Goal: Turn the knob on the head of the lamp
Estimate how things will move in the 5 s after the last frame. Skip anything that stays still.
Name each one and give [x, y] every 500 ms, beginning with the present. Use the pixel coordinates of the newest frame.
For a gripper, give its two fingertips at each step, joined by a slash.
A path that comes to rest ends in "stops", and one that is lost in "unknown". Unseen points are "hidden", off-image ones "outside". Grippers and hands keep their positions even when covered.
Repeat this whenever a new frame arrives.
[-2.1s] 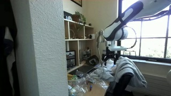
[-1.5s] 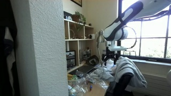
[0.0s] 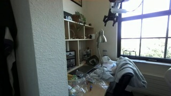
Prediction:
gripper: [112, 26]/[105, 26] [109, 25]/[103, 25] [105, 28]/[99, 28] [104, 29]/[98, 29] [103, 30]/[98, 30] [101, 30]/[100, 30] [102, 30]/[101, 30] [102, 30]/[101, 30] stops

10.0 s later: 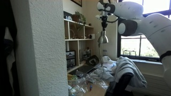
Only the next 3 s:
gripper: [104, 31]/[103, 30] [104, 31]/[103, 30] [104, 31]/[103, 30] [105, 30]/[103, 28] [106, 29]/[102, 28] [108, 26]/[102, 25] [109, 23]/[101, 24]

